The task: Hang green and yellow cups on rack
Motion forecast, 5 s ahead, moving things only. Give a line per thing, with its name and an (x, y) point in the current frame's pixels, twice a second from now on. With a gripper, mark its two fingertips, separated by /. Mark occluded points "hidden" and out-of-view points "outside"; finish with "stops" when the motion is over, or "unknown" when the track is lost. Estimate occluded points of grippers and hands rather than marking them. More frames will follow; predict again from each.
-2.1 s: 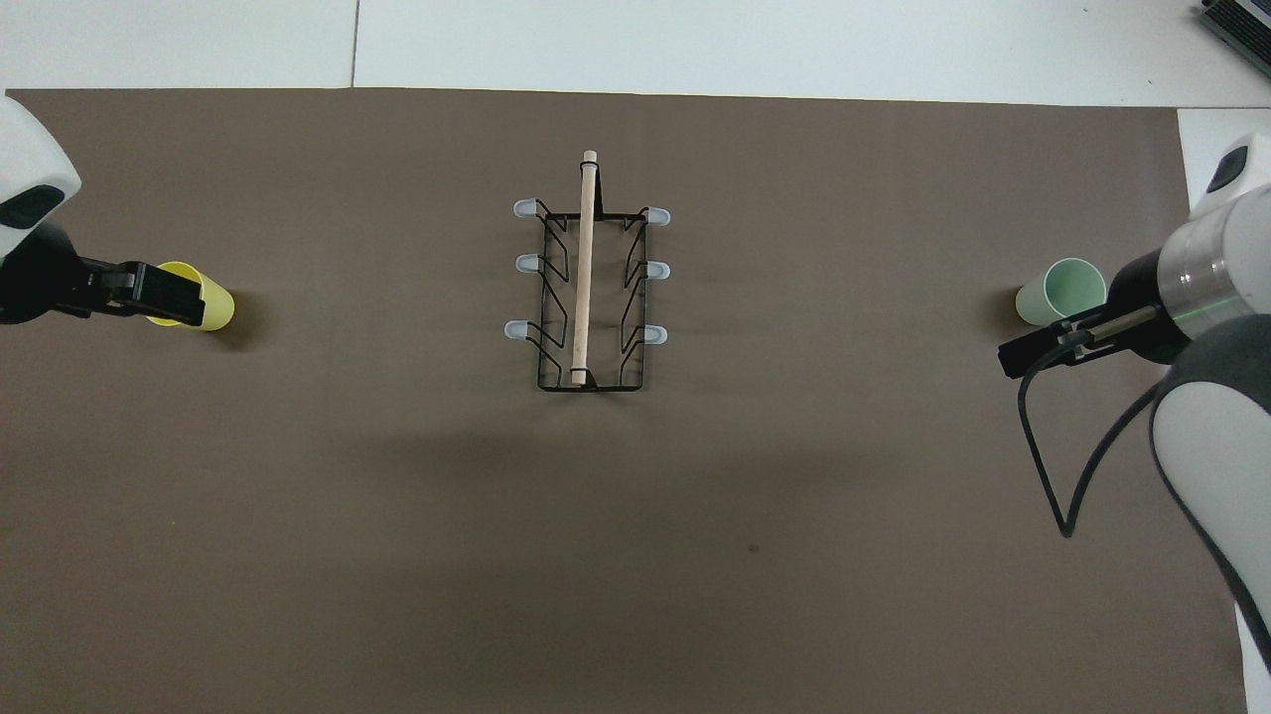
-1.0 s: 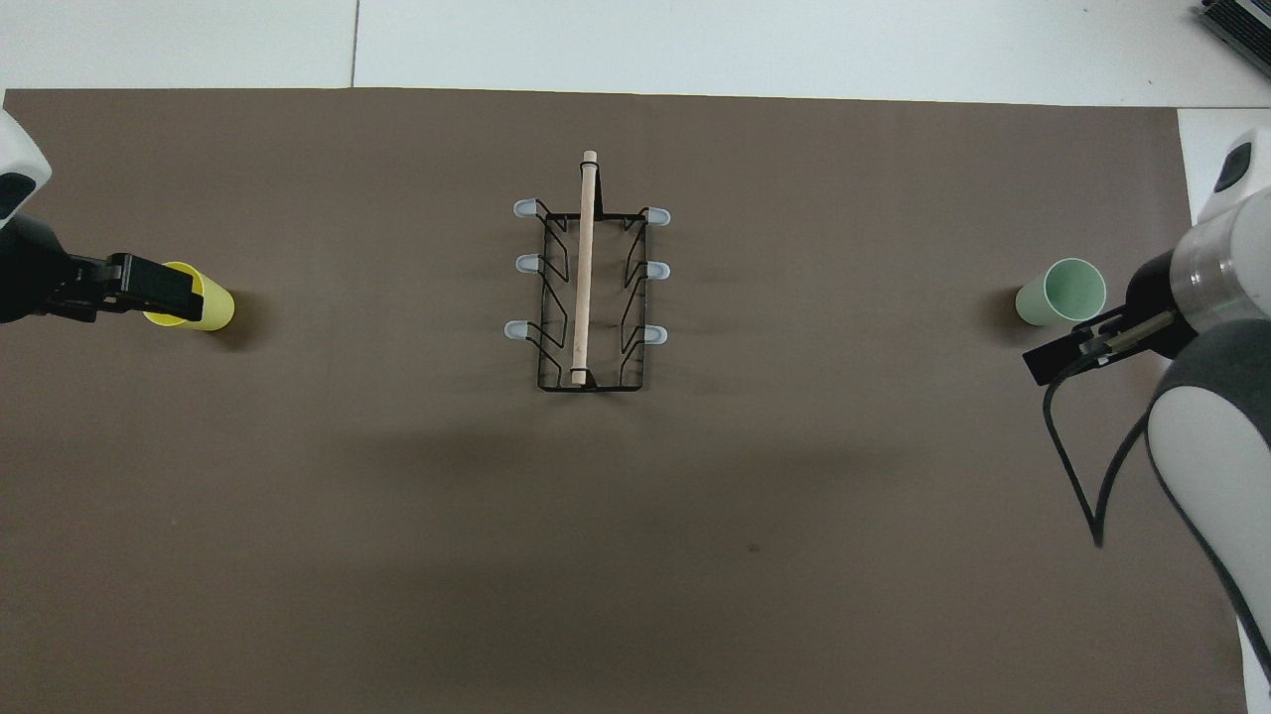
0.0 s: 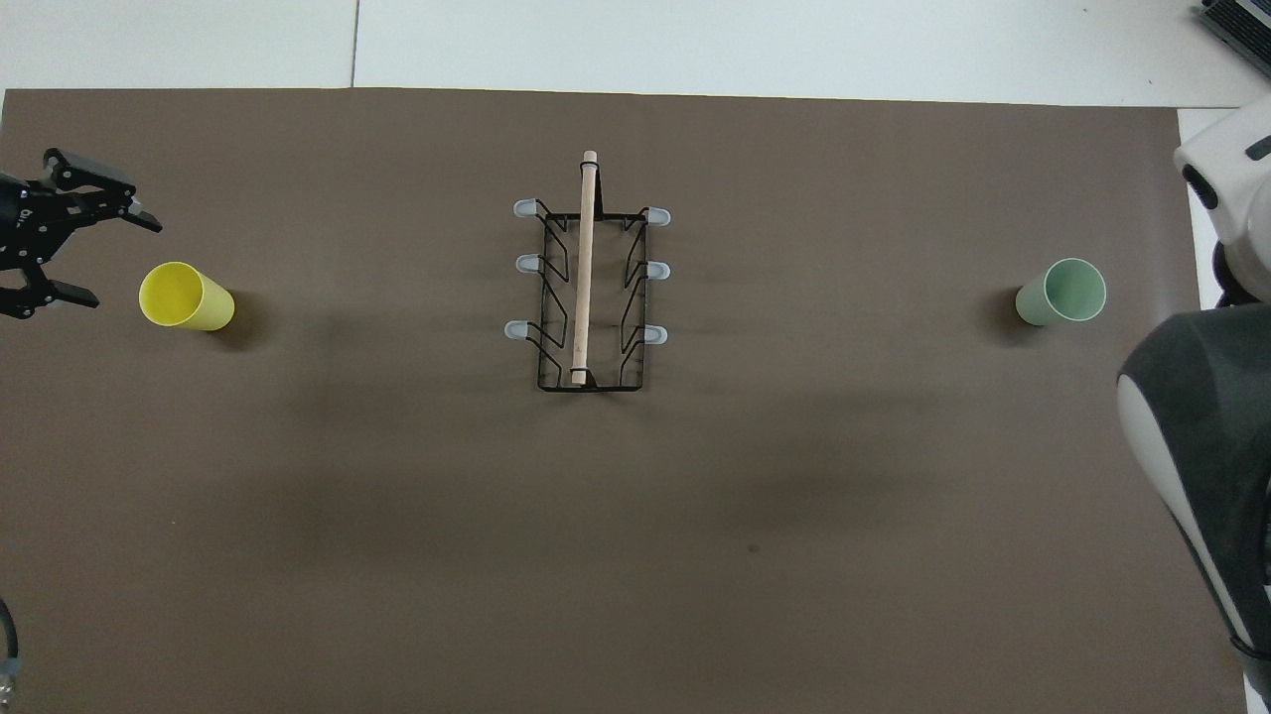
yellow cup: (187, 298) (187, 298) (187, 298) (187, 298) (187, 298) (187, 298) (194, 291) (209, 280) (201, 249) (212, 242) (246, 253)
green cup: (1061, 294) (1061, 294) (1061, 294) (1061, 294) (1061, 294) (1061, 294) (1065, 293) (1072, 292) (1078, 292) (1093, 295) (1046, 300)
robot's left gripper: (147, 225)/(90, 295) (140, 206)/(106, 281) (114, 210)/(94, 284) (119, 240)/(112, 311) (130, 269)/(145, 338) (158, 280)/(185, 342) (188, 266)/(224, 323) (210, 260)/(241, 309) (206, 231)/(231, 274) (213, 216)/(225, 268) (231, 214)/(219, 268)
robot's right gripper: (1252, 237)/(1221, 341) (1250, 224)/(1238, 330) (1147, 231)/(1188, 315) (1044, 239)/(1081, 307) (1010, 258)/(1040, 321) (1012, 271)/(1037, 335) (1029, 271)/(1059, 333) (1052, 262)/(1085, 322) (1062, 265)/(1086, 309) (1078, 268)/(1088, 321) (1075, 285)/(1057, 343)

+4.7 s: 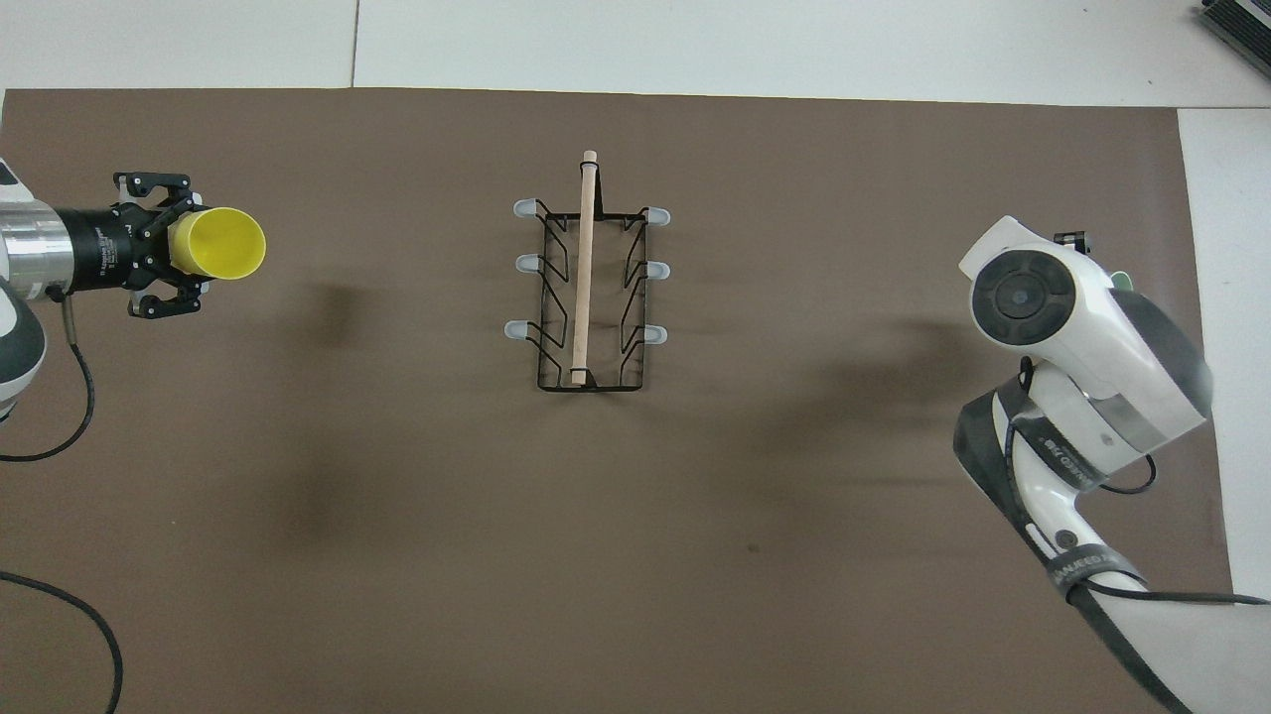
yellow cup: (216, 244) (261, 257) (296, 268) (294, 268) (297, 270) (302, 272) (311, 272) (326, 273) (344, 276) (397, 291) (459, 307)
green cup: (1100, 298) (1019, 302) (952, 300) (938, 276) (869, 265) (788, 271) (719, 297) (693, 308) (675, 319) (661, 327) (651, 337)
robot's left gripper: (218, 212)/(224, 266) (244, 217)/(224, 268) (298, 225)/(266, 270) (293, 224)/(258, 268) (295, 225)/(259, 268) (305, 226)/(268, 269) (311, 226)/(273, 269) (320, 227)/(283, 270) (349, 230)/(312, 272) (408, 244)/(367, 281) (463, 261)/(423, 298)
robot's right gripper: (1085, 273)/(1086, 329) (1052, 288)/(1029, 345) (952, 286)/(925, 339) (939, 248)/(916, 307) (919, 225)/(890, 285) (758, 251)/(718, 302) (730, 264)/(688, 309) (692, 282)/(651, 324) (674, 293)/(634, 334) (659, 300)/(623, 341) (650, 310)/(616, 350)

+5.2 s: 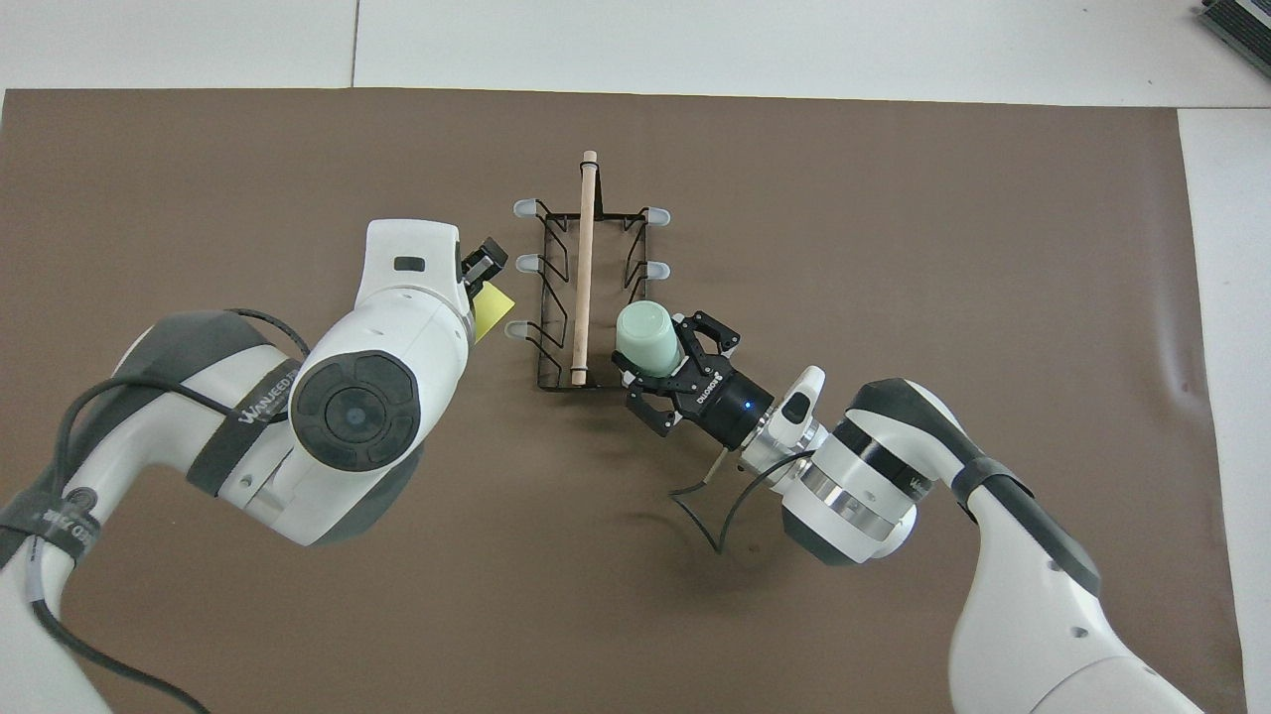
yellow cup: (477, 309) (499, 321) (522, 334) stops
robot's left gripper: (477, 262)/(437, 298) (486, 270)/(447, 306) (510, 290)/(472, 325) (528, 291)/(471, 341) (519, 278)/(461, 332) (496, 233)/(437, 292) (454, 209)/(382, 262) (342, 201)/(256, 236) (247, 223)/(152, 236) (183, 245)/(86, 240) (164, 267)/(72, 252)
robot's right gripper: (642, 314)/(609, 354) (658, 314)/(613, 366) (678, 313)/(627, 361) (687, 313)/(631, 362) (694, 296)/(638, 351) (761, 241)/(710, 310) (860, 198)/(829, 283) (1010, 198)/(993, 296) (1191, 236)/(1191, 348) (1174, 286)/(1145, 395) (1059, 372)/(978, 448)

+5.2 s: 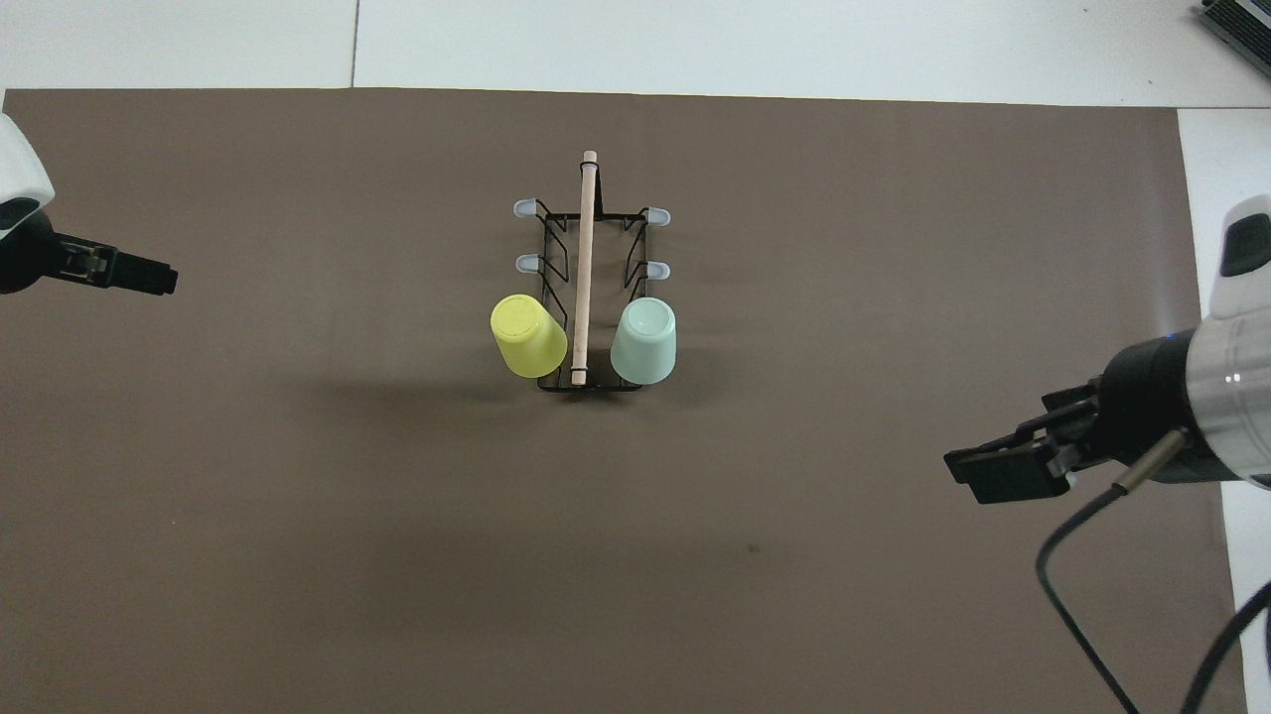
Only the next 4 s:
robot's left gripper: (165, 279)/(75, 260) (168, 291)/(80, 270) (166, 285)/(76, 270) (157, 290)/(57, 278) (154, 308)/(48, 300) (164, 314)/(57, 303) (157, 314)/(49, 304) stops
robot's right gripper: (1048, 411)/(958, 463) (1037, 403)/(950, 429) (1041, 399)/(956, 423) (1052, 398)/(969, 417) (1084, 377)/(999, 392) (1093, 338)/(1006, 352) (1122, 307)/(1035, 317) stops

